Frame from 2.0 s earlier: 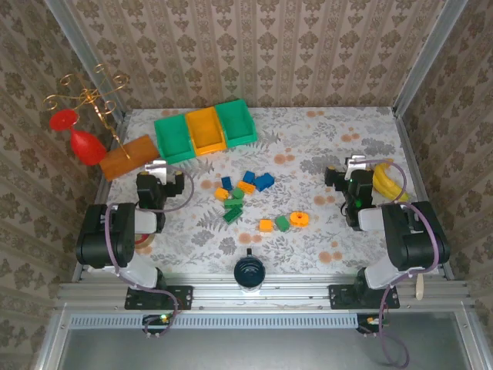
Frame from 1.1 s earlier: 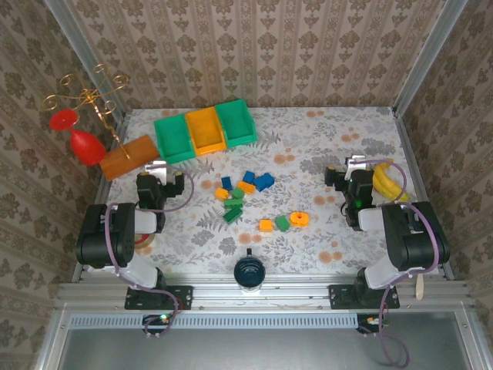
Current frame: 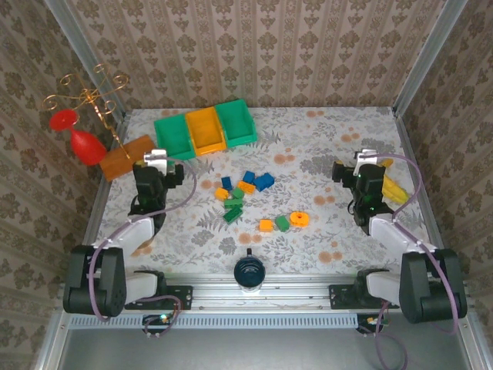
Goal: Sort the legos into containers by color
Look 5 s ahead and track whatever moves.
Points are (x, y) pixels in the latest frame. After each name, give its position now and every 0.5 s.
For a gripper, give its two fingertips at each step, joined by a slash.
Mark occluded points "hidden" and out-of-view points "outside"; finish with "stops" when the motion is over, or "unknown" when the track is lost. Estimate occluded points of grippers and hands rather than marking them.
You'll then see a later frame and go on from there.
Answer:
green and yellow three-bin tray: (206, 131) (206, 131) (206, 131) (206, 131) (208, 132) (228, 135) (252, 140) stops
robot's left gripper: (146, 161)/(175, 161) (161, 152)/(189, 149) (171, 141)/(197, 137) (179, 139)/(196, 137) (189, 141)/(194, 140) (208, 143)/(214, 143) (233, 148)/(240, 148) (226, 149)/(241, 149) (208, 170)/(229, 172) (216, 201)/(240, 210) (221, 210)/(240, 218)
robot's right gripper: (341, 162)/(370, 165) (345, 168)/(374, 173) (344, 169)/(372, 176) (343, 168)/(371, 177) (340, 169)/(368, 179) (337, 171)/(364, 180) (334, 173)/(361, 182) (332, 172)/(360, 182) (328, 178)/(355, 188) (325, 181)/(352, 191) (325, 181)/(352, 192)

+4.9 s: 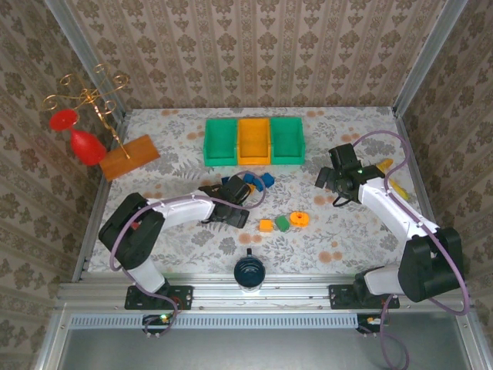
robot's left gripper: (220, 209)/(240, 218) (229, 214)/(238, 218) (229, 211)/(236, 214) (221, 166)/(229, 168) (217, 143)/(225, 144) (215, 140)/(224, 141) (212, 142)/(227, 143) (196, 138)/(223, 137) (180, 163)/(208, 160) (177, 170)/(205, 166) (178, 172)/(206, 168)
robot's right gripper: (325, 181)/(352, 192) (324, 182)/(352, 192) (320, 183)/(347, 192) (315, 186)/(343, 194) (312, 189)/(339, 197) (309, 190)/(337, 198) (302, 189)/(329, 196) (289, 183)/(315, 189) (281, 182)/(305, 186) (270, 175)/(291, 178) (264, 173)/(287, 176)

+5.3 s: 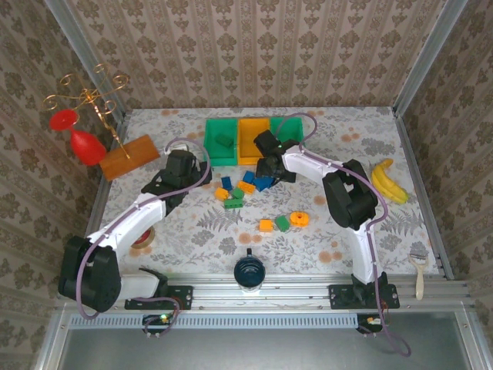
square blue brick: (267, 180) (273, 185) (279, 189) (282, 190) (284, 190) hidden hidden (259, 145) stops
robot's right gripper: (265, 174)/(287, 177) (274, 182)/(291, 184) (275, 185)/(291, 188) (279, 190)/(292, 192) (277, 179)/(288, 180) (260, 144)/(271, 144) (251, 135)/(262, 134) (248, 137)/(266, 133) (263, 147)/(284, 146) (298, 196)/(322, 200) (308, 226)/(333, 231)

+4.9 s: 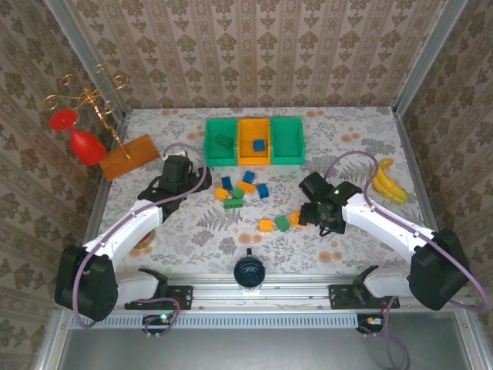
round yellow lego piece: (299, 219) (299, 219) (299, 219) hidden (303, 214) (301, 209) (299, 200) (290, 164) hidden hidden hidden
robot's left gripper: (176, 178)/(203, 173) (177, 179)/(204, 174) (177, 179)/(204, 174) (177, 179)/(204, 174) (176, 179)/(202, 174) (176, 180)/(202, 174) (176, 180)/(202, 174) (177, 180)/(203, 175) (179, 181)/(205, 176) (187, 182)/(213, 178) (202, 190)/(228, 190)
robot's right gripper: (307, 221)/(332, 226) (305, 229)/(331, 235) (302, 231)/(328, 237) (293, 221)/(319, 225) (297, 212)/(316, 216) (298, 213)/(310, 216) (294, 200)/(305, 202) (284, 161)/(295, 162) (283, 145)/(294, 145) (279, 143)/(294, 143) (277, 145)/(295, 145)

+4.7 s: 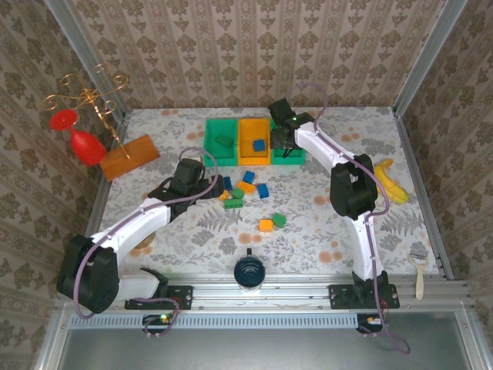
robot's left gripper: (191, 184)/(218, 182) (209, 197)/(235, 199) (215, 203)/(241, 206) (220, 201)/(246, 205) (222, 200)/(246, 203) (217, 203)/(239, 206) (217, 203)/(238, 206) (220, 200)/(241, 203) (221, 201)/(238, 203) (216, 194)/(233, 196) (205, 161)/(223, 162)
robot's right gripper: (278, 143)/(294, 143) (278, 148)/(300, 148) (289, 162)/(317, 165) (295, 166)/(323, 171) (295, 165)/(322, 170) (295, 165)/(322, 170) (295, 165)/(322, 171) (292, 165)/(319, 171) (292, 167)/(319, 173) (292, 169)/(319, 175) (289, 171)/(316, 177)

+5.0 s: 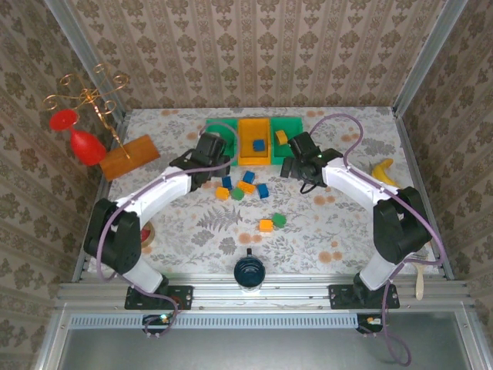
robot's left gripper: (205, 162)/(223, 163) (205, 138)/(221, 139) (207, 136)/(224, 138) (205, 137)/(226, 138) (190, 138)/(217, 138) (175, 169)/(202, 166) (171, 183)/(198, 177) (172, 185)/(199, 179) stops
robot's right gripper: (289, 171)/(316, 177) (285, 173)/(312, 179) (280, 175)/(307, 180) (272, 173)/(299, 178) (259, 175)/(284, 177) (248, 177)/(272, 178) (243, 175)/(264, 175) (243, 174)/(260, 174) (249, 176)/(260, 176) (252, 178)/(260, 178) (253, 169)/(261, 169)

